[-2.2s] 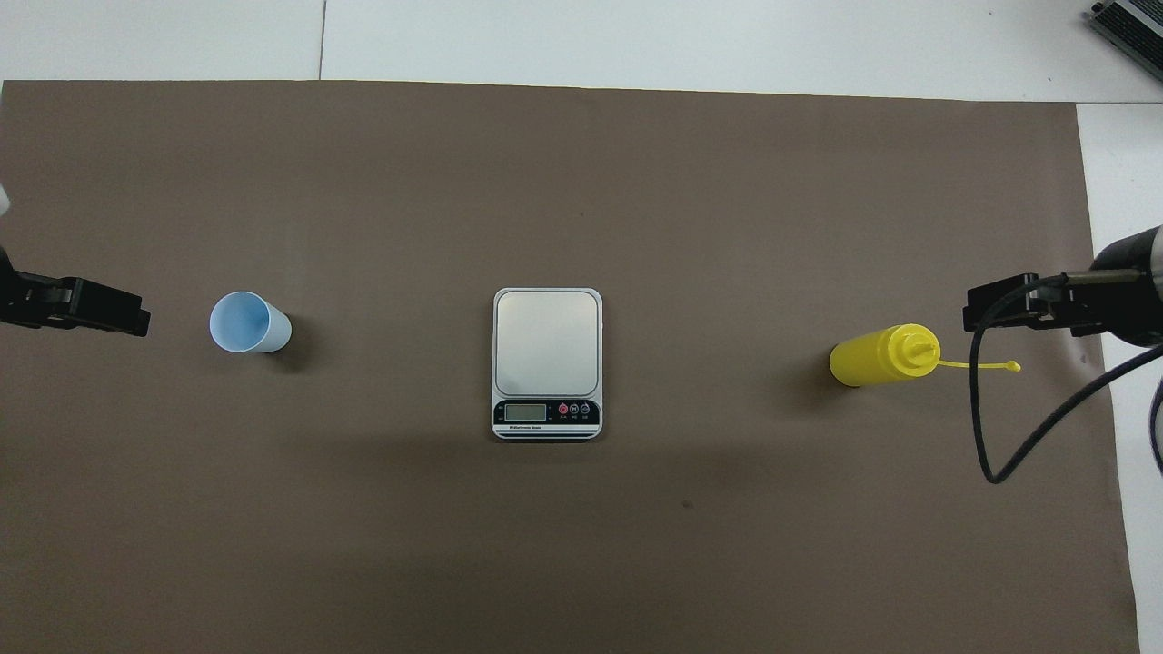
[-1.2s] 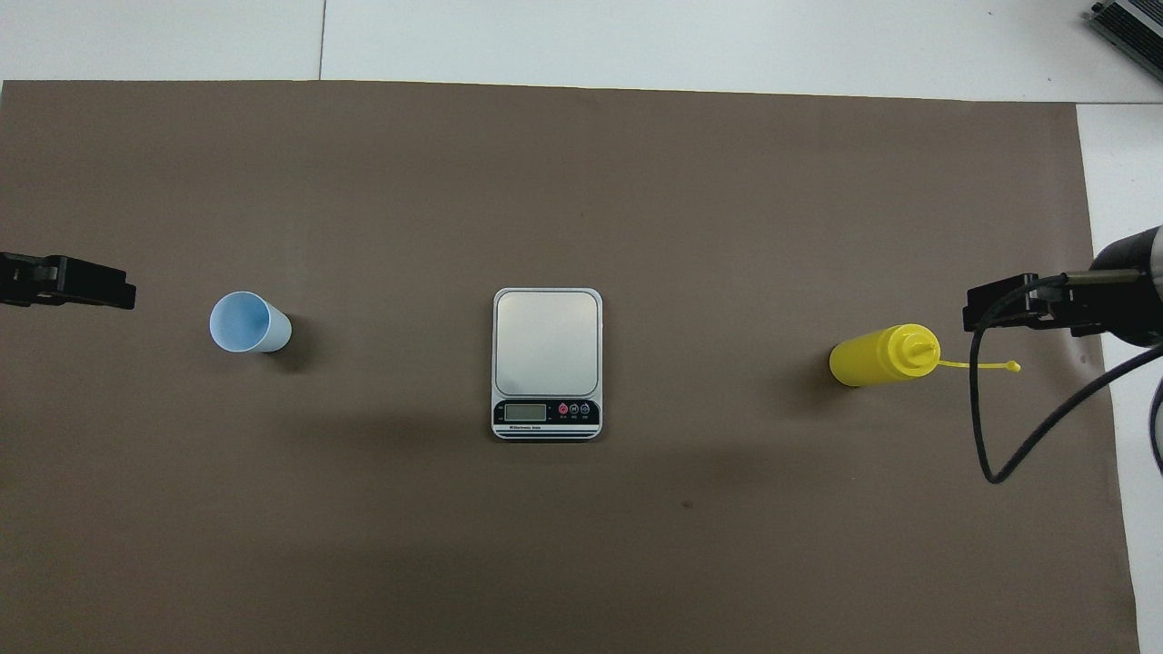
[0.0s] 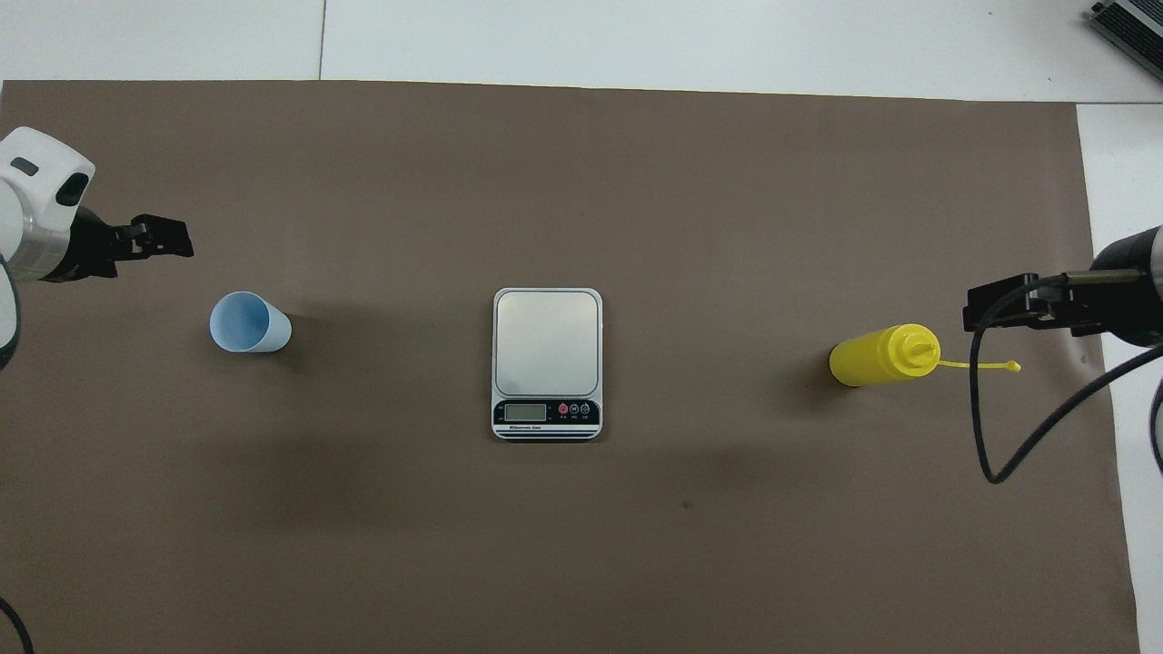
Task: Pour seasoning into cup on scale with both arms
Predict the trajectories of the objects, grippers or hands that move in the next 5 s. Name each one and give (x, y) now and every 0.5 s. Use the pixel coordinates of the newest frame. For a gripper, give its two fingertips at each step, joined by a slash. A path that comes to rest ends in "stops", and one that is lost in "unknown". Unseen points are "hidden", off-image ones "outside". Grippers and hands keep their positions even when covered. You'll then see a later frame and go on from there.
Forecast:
light blue cup: (251, 323) (251, 323) (251, 323) (251, 323) (249, 316) (221, 283) (279, 255) (379, 260) (453, 275) (520, 306) (544, 324)
robot's left gripper: (180, 245)/(107, 265) (211, 282)/(144, 307) (221, 299)/(156, 325) (240, 304)/(176, 328) (230, 318)/(210, 326) (194, 295)/(191, 296) (224, 248)/(221, 249) (355, 266)/(352, 266) (422, 279)/(419, 279) (510, 309)/(507, 310) (518, 332)/(515, 332)

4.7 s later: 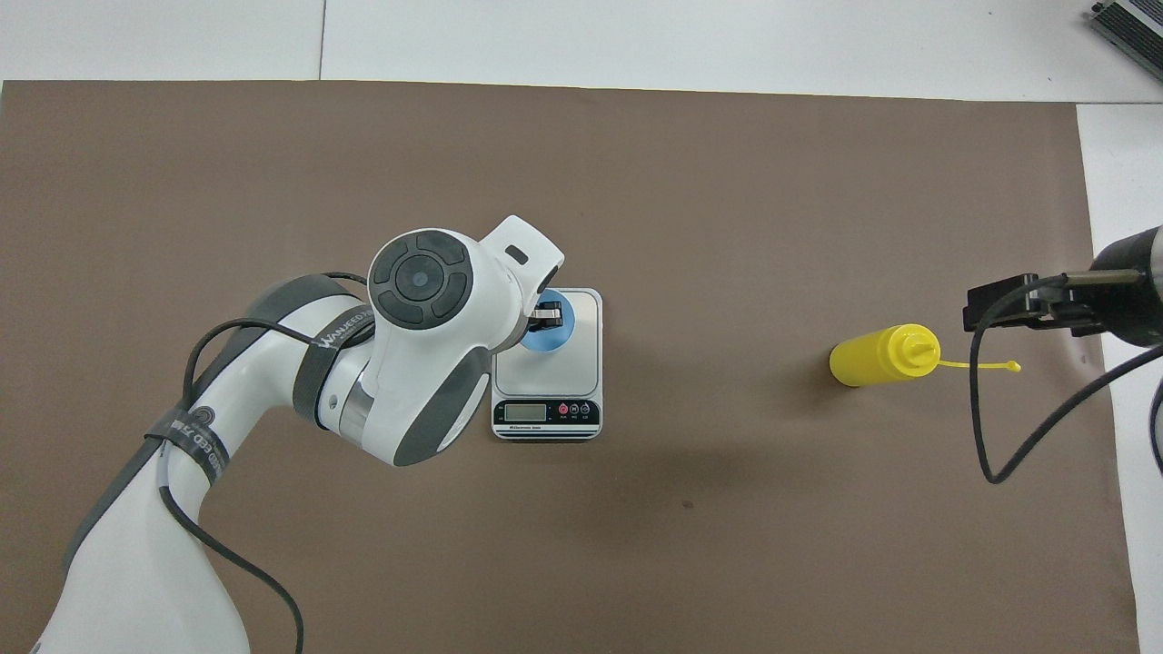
robot's left gripper: (520, 322)/(517, 323) (518, 331)/(515, 331) (517, 331)/(515, 331) (532, 326)/(486, 331) (433, 283)/(358, 294) (306, 278)/(224, 282) (197, 295)/(109, 293) (143, 308)/(41, 302) (133, 313)/(30, 303) (115, 312)/(9, 304) (121, 319)/(17, 312)
robot's right gripper: (1074, 320)/(972, 316) (1074, 320)/(972, 316) (1074, 320)/(972, 316) (1074, 320)/(972, 316) (1069, 321)/(969, 323) (1066, 303)/(974, 319) (1074, 312)/(999, 341) (1063, 323)/(1006, 361) (1045, 349)/(1002, 393) (990, 352)/(956, 401) (920, 334)/(889, 384)

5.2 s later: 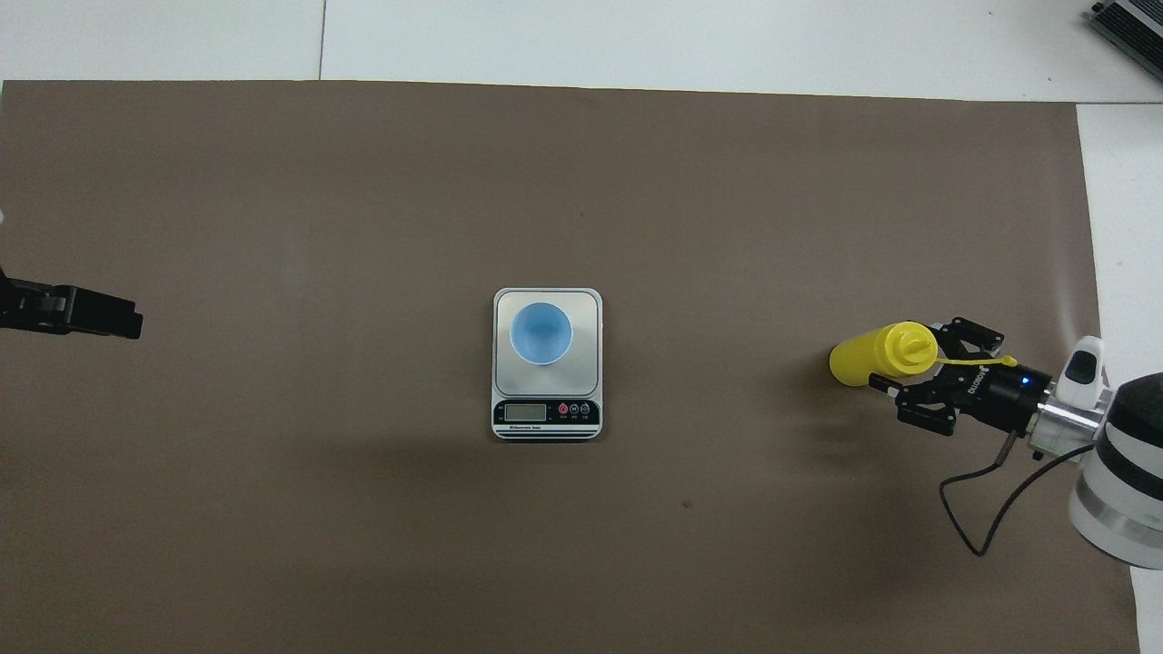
yellow squeeze bottle: (885, 354) (881, 349) (878, 345) (903, 306) (922, 279) (887, 266) (825, 239) (765, 231) (689, 235) (655, 242) (641, 248)
robot's right gripper: (906, 326)/(873, 375) (883, 321)/(848, 368) (868, 322)/(844, 354) (889, 286)/(865, 316) (906, 263)/(887, 291) (875, 259)/(854, 283) (826, 232)/(798, 257) (776, 215)/(752, 246) (707, 208)/(694, 244) (640, 224)/(645, 259) (634, 224)/(647, 257)

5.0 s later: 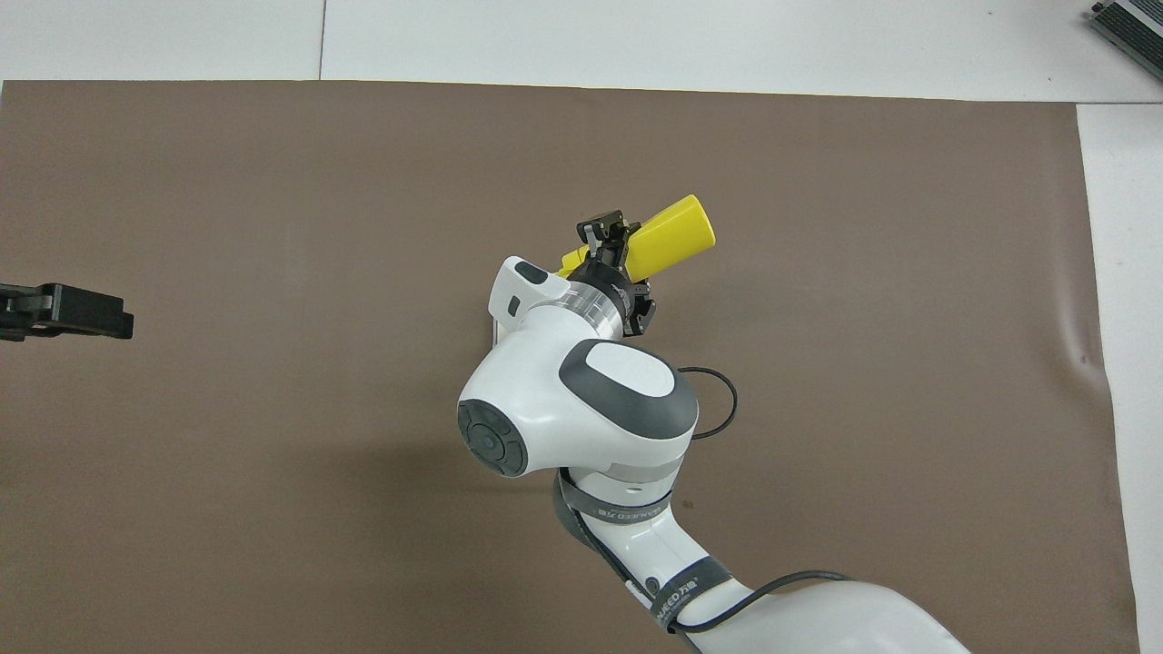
yellow squeeze bottle: (642, 247) (636, 254) (647, 249) (649, 249) (647, 256) (670, 258) (725, 259) (759, 247) (834, 222) (894, 248) (912, 292)
robot's right gripper: (635, 223)/(647, 256) (626, 231)/(645, 262) (638, 225)/(659, 254) (638, 224)/(659, 255) (637, 230)/(655, 261) (664, 230)/(674, 265) (718, 232)/(718, 272) (756, 227)/(744, 268) (828, 199)/(809, 235) (876, 235)/(858, 268) (893, 278)/(876, 308)

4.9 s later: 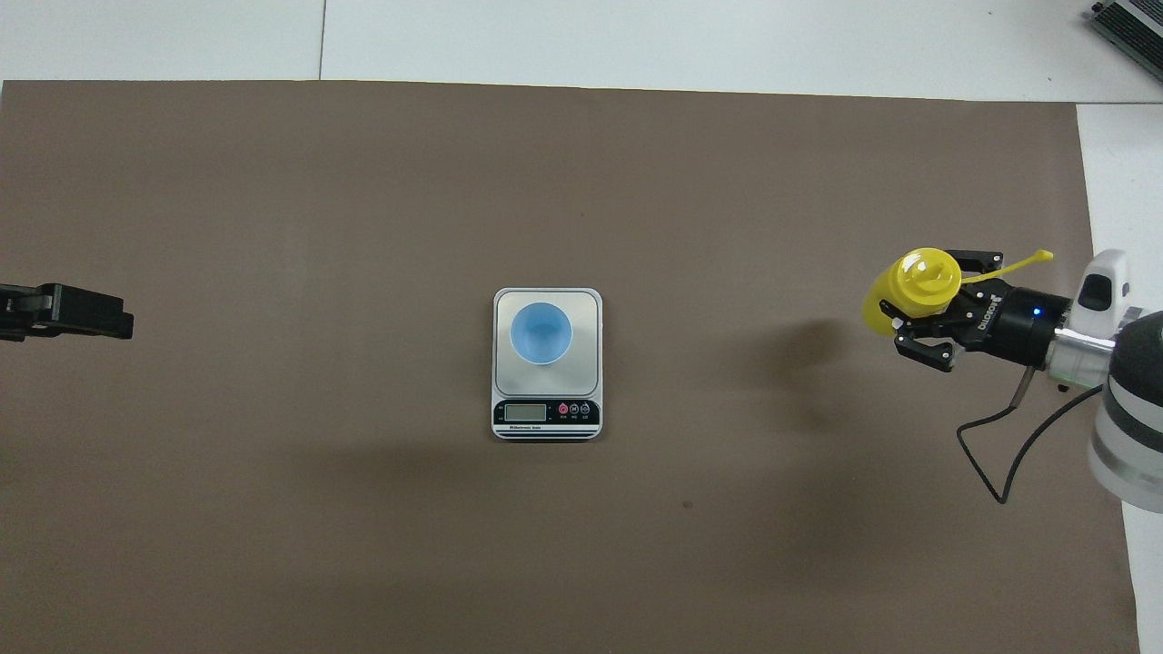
robot's right gripper: (893, 272)/(876, 303) (890, 276)/(871, 303) (880, 280)/(861, 306) (901, 273)/(863, 318) (903, 292)/(870, 341) (948, 311)/(923, 371) (1020, 279)/(994, 348) (1010, 265)/(979, 339) (993, 260)/(941, 324) (984, 246)/(906, 290) (1008, 222)/(912, 247)

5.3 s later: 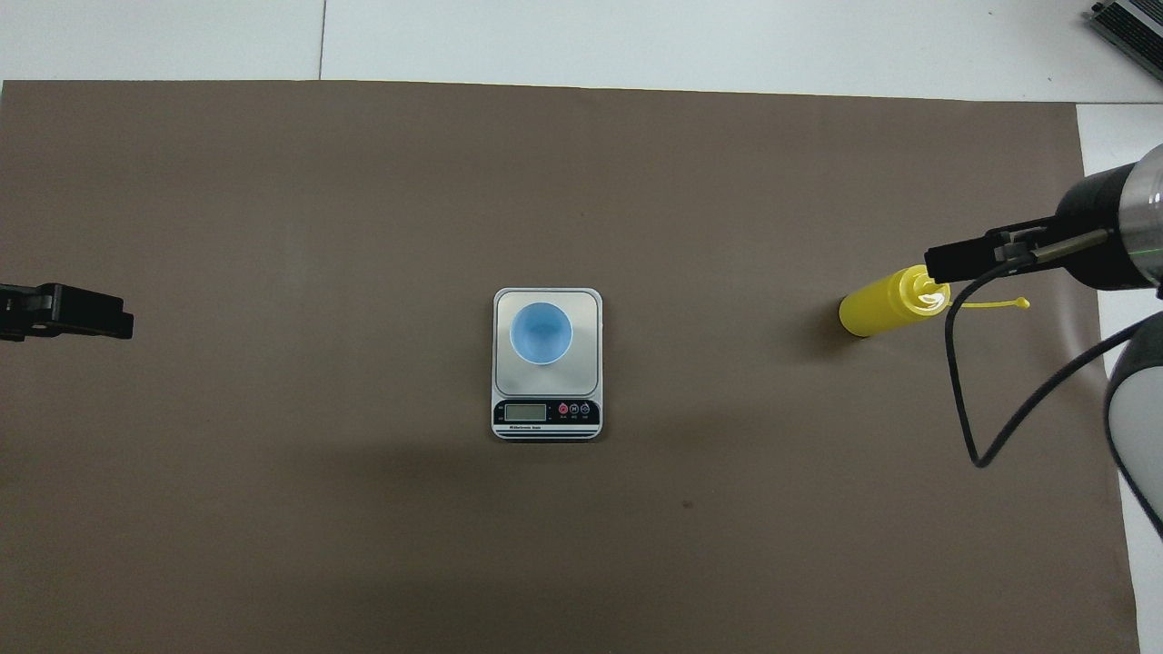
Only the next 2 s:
robot's right gripper: (1033, 238)/(933, 260) (1034, 269)/(937, 283) (1031, 316)/(936, 318) (1062, 322)/(966, 320) (1076, 322)/(975, 320)

